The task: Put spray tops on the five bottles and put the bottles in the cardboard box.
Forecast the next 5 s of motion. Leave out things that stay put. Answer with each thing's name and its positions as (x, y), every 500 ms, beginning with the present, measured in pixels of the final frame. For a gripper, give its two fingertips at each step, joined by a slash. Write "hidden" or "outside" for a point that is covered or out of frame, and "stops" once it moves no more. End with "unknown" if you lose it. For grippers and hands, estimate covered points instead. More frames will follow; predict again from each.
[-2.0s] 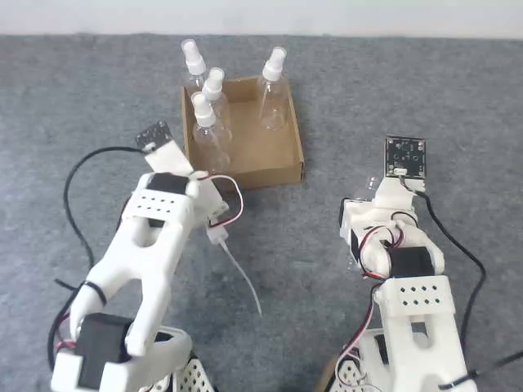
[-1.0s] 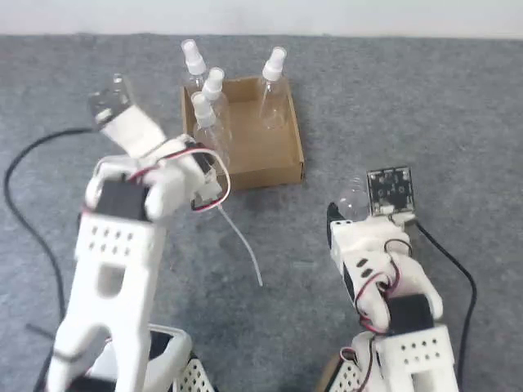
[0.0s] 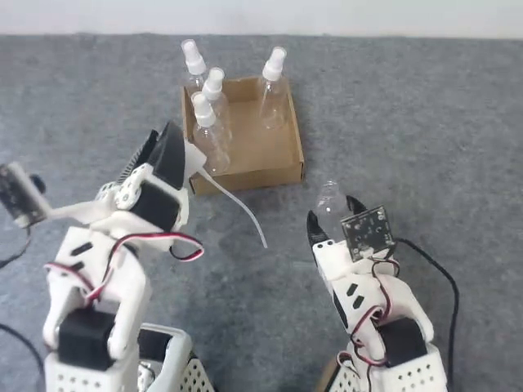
white spray top with dip tube: (194, 163) (196, 163) (199, 164) (202, 165) (221, 171) (212, 164) (204, 158) (197, 155) (195, 154) (182, 152) (173, 150)
clear plastic bottle: (333, 213) (333, 216) (332, 219) (331, 222) (327, 219) (313, 218) (298, 217) (298, 217) (298, 217) (293, 220) (289, 221)
left gripper: (154, 130)/(171, 121) (154, 133)/(171, 125) (155, 137)/(170, 130) (156, 140)/(170, 135) (179, 145)/(194, 140) (170, 140)/(183, 135) (160, 135)/(173, 130) (153, 134)/(164, 128) (154, 136)/(166, 130) (139, 135)/(150, 128) (128, 135)/(140, 127)
right gripper: (311, 211)/(347, 195) (311, 214)/(347, 198) (311, 218)/(347, 202) (311, 221)/(347, 205) (304, 219)/(340, 201) (290, 220)/(322, 197) (275, 220)/(305, 194) (275, 220)/(305, 193) (275, 220)/(305, 193) (270, 223)/(299, 195) (266, 226)/(295, 197)

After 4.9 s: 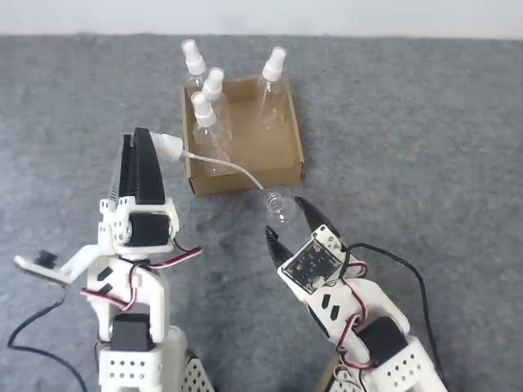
white spray top with dip tube: (171, 149) (179, 152) (188, 154) (206, 163) (178, 153) (190, 157) (219, 169) (228, 173) (228, 179) (238, 191) (252, 194)
clear plastic bottle: (289, 221) (289, 221) (289, 221) (289, 221) (289, 221) (289, 221) (289, 221) (287, 220) (269, 223) (265, 225) (274, 225)
left gripper: (127, 135)/(138, 127) (136, 135)/(147, 128) (145, 136)/(156, 128) (167, 141)/(181, 136) (134, 137)/(146, 129) (148, 139)/(161, 131) (184, 146)/(198, 141) (195, 150)/(210, 146) (197, 153)/(212, 149) (208, 163)/(224, 160) (223, 171)/(241, 170)
right gripper: (266, 226)/(295, 197) (266, 226)/(295, 197) (266, 226)/(295, 197) (266, 226)/(295, 197) (266, 226)/(295, 197) (266, 226)/(295, 197) (266, 226)/(295, 197) (264, 223)/(294, 193) (246, 225)/(274, 194) (242, 228)/(270, 196) (250, 224)/(278, 193)

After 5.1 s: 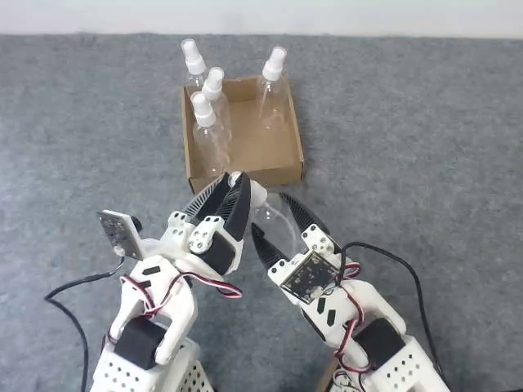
white spray top with dip tube: (255, 194) (261, 188) (265, 187) (266, 190) (265, 194) (261, 202) (259, 206) (260, 205) (260, 202) (252, 204) (254, 207)
clear plastic bottle: (276, 225) (283, 220) (285, 217) (285, 217) (284, 218) (281, 223) (279, 226) (280, 225) (280, 224) (275, 225) (274, 227)
left gripper: (226, 172)/(244, 172) (251, 192)/(264, 192) (246, 195)/(261, 195) (220, 189)/(242, 186) (189, 174)/(214, 169) (198, 167)/(222, 164) (218, 171)/(243, 171) (217, 177)/(243, 178) (185, 169)/(209, 165) (172, 157)/(196, 153) (207, 168)/(232, 168)
right gripper: (252, 223)/(280, 193) (258, 218)/(288, 188) (260, 215)/(291, 186) (260, 215)/(290, 186) (258, 217)/(288, 189) (253, 224)/(281, 195) (250, 228)/(277, 198) (251, 226)/(279, 197) (253, 224)/(281, 195) (248, 228)/(275, 199) (247, 229)/(273, 199)

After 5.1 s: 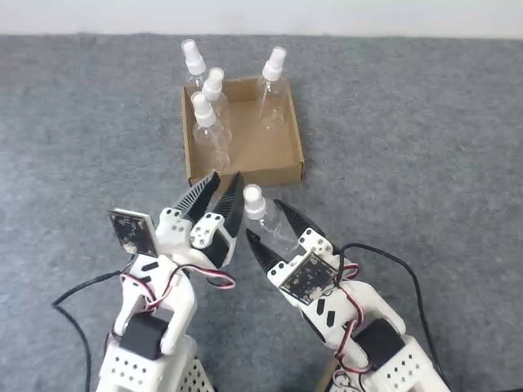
white spray top with dip tube: (256, 207) (259, 212) (262, 202) (264, 193) (264, 176) (259, 148) (239, 126) (266, 85) (260, 85) (262, 91) (263, 97)
clear plastic bottle: (274, 227) (274, 228) (276, 218) (279, 209) (277, 191) (270, 161) (256, 146) (273, 116) (264, 114) (266, 120) (268, 125)
left gripper: (216, 171)/(240, 171) (220, 178)/(244, 178) (175, 175)/(198, 170) (129, 171)/(152, 162) (102, 169)/(124, 158) stops
right gripper: (247, 229)/(274, 199) (246, 229)/(274, 199) (249, 220)/(279, 191) (252, 212)/(285, 184) (250, 196)/(287, 167) (243, 169)/(282, 136) (226, 147)/(261, 117) (249, 108)/(286, 89) (243, 106)/(278, 92) (245, 112)/(279, 98) (248, 117)/(281, 103)

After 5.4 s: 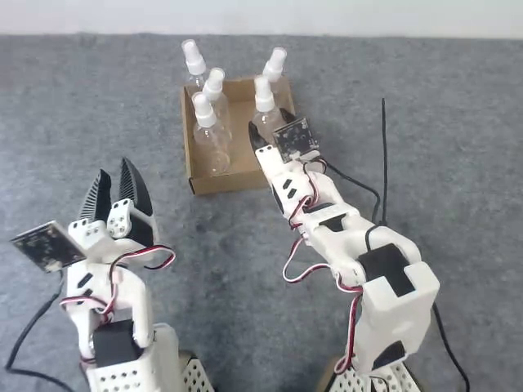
right gripper: (250, 122)/(282, 108) (250, 123)/(282, 109) (257, 125)/(288, 109) (262, 136)/(308, 118) (267, 145)/(312, 124) (269, 145)/(315, 125) (272, 147)/(304, 132) (273, 148)/(297, 138) (278, 147)/(289, 145) (282, 142)/(291, 139) (288, 138)/(297, 135)

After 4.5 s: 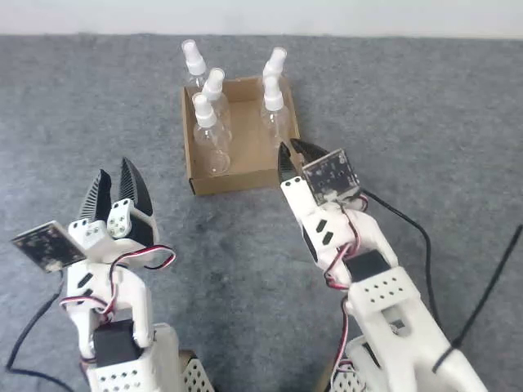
left gripper: (102, 169)/(124, 157) (102, 169)/(124, 157) (110, 168)/(133, 156) (122, 166)/(145, 156) (134, 164)/(157, 156) (146, 163)/(170, 157) (148, 163)/(172, 157) (150, 165)/(175, 160) (161, 175)/(186, 174) (168, 191)/(192, 190) (172, 219)/(196, 219)
right gripper: (282, 142)/(291, 139) (288, 138)/(297, 135) (298, 143)/(307, 140) (316, 148)/(325, 145) (336, 153)/(345, 151) (356, 157)/(365, 156) (354, 186)/(363, 185) (348, 220)/(357, 220) (346, 254)/(356, 252) (346, 268)/(357, 267) (346, 270)/(357, 269)

